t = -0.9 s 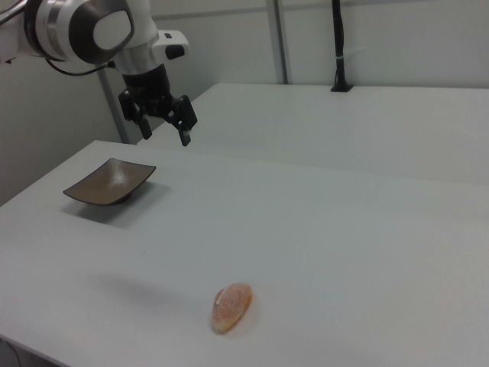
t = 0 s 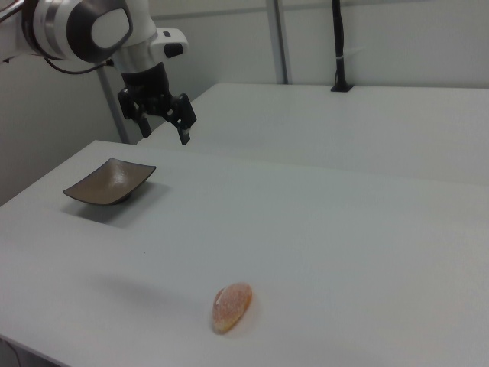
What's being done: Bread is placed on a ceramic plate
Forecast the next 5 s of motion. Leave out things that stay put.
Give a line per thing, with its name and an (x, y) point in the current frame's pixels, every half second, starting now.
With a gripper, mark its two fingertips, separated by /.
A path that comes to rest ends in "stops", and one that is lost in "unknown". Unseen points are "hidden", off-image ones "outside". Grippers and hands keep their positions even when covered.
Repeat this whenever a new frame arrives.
bread roll: (231, 307) (231, 307) (231, 307) (231, 307) (231, 307) (231, 307) (232, 308) (232, 308) (233, 308) (227, 268) (204, 221)
gripper: (186, 142)/(150, 136) (180, 152)/(144, 146) (173, 180)/(135, 172) (184, 230)/(145, 219) (200, 276)/(162, 266) (228, 300)/(191, 293) (245, 305)/(210, 298) (248, 312)/(214, 305) (238, 315)/(229, 313) (233, 288)/(225, 286) (221, 220)/(214, 219)

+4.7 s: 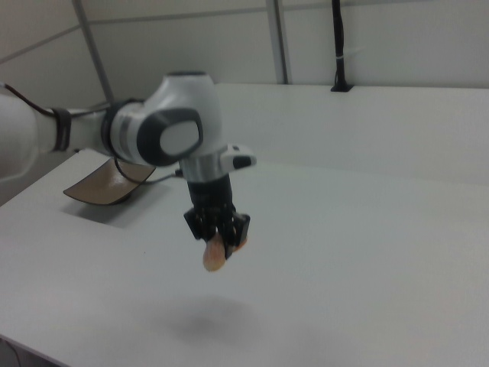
bread roll: (224, 247) (186, 197) (148, 148) (134, 153) (124, 167) (116, 178) (112, 180) stops
gripper: (230, 258)/(222, 257) (207, 195)/(200, 194) (156, 152)/(149, 151) (127, 153)/(122, 152) (123, 164)/(118, 163) (121, 184)/(115, 184) (123, 184)/(107, 182) (123, 170)/(96, 167) (129, 141)/(100, 137) (145, 126)/(115, 119) (152, 135)/(123, 125)

